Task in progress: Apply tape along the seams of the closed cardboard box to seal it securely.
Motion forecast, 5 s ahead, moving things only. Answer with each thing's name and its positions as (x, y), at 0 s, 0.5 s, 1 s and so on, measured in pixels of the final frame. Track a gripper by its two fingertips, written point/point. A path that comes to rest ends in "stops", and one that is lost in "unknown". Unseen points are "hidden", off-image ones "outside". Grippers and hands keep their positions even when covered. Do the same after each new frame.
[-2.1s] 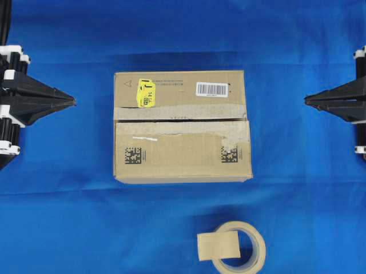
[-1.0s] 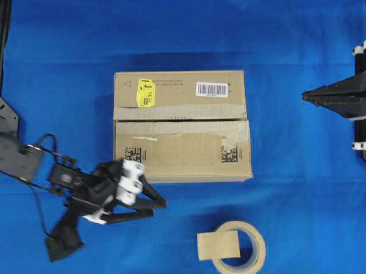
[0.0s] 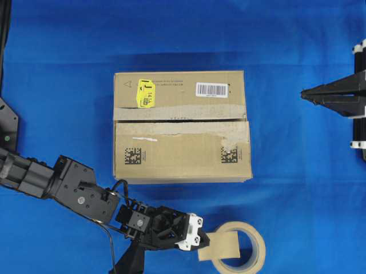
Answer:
beige strip of tape: (218, 245) (219, 245) (219, 241) (216, 216) (201, 156) (194, 115) (186, 116) (185, 116) stops
robot's left gripper: (216, 248)/(199, 249) (208, 252)/(204, 252) (211, 244)/(210, 244) (212, 231)/(211, 231) (195, 157)/(194, 158) (192, 115)/(191, 116) (178, 121)/(177, 122) (175, 122)/(174, 123) stops
robot's right gripper: (307, 105)/(307, 91) (305, 106)/(305, 92) (305, 107)/(305, 93) (305, 107)/(304, 94) (304, 107)/(303, 94) (295, 107)/(295, 93) (272, 103)/(272, 89) (231, 102)/(231, 90) (199, 117)/(202, 87) (192, 125)/(196, 97) (194, 131)/(197, 104)

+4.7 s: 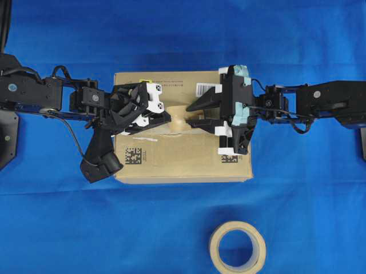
robot's left gripper: (175, 122)/(173, 123) (177, 122)/(170, 125) (189, 114)/(168, 125) (188, 117)/(163, 126) (186, 118)/(161, 127) (184, 118)/(159, 127) (182, 112)/(161, 125) (183, 92)/(177, 123) (187, 118)/(187, 120) (189, 116)/(189, 118) (180, 115)/(180, 117)
robot's right gripper: (193, 130)/(195, 102) (195, 131)/(197, 104) (195, 132)/(197, 104) (196, 132)/(199, 105) (198, 132)/(201, 106) (199, 133)/(202, 106) (199, 133)/(203, 106) (205, 129)/(207, 100) (197, 109)/(198, 98) (185, 111)/(187, 101) (192, 120)/(193, 110)

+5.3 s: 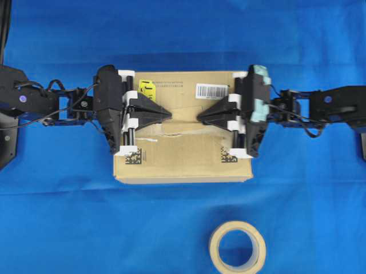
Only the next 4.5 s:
robot's left gripper: (169, 117)/(169, 119) (168, 114)/(168, 116) (188, 131)/(188, 133) (177, 134)/(177, 136) (163, 134)/(163, 136) (163, 132)/(163, 135) (119, 124)/(119, 126) (75, 124)/(75, 126) (70, 127)/(70, 129) (70, 127)/(70, 129)
robot's right gripper: (207, 123)/(209, 113) (217, 115)/(218, 105) (191, 117)/(192, 107) (193, 128)/(194, 118) (212, 138)/(213, 128) (217, 136)/(218, 126) (271, 125)/(271, 114) (297, 128)/(297, 118) stops

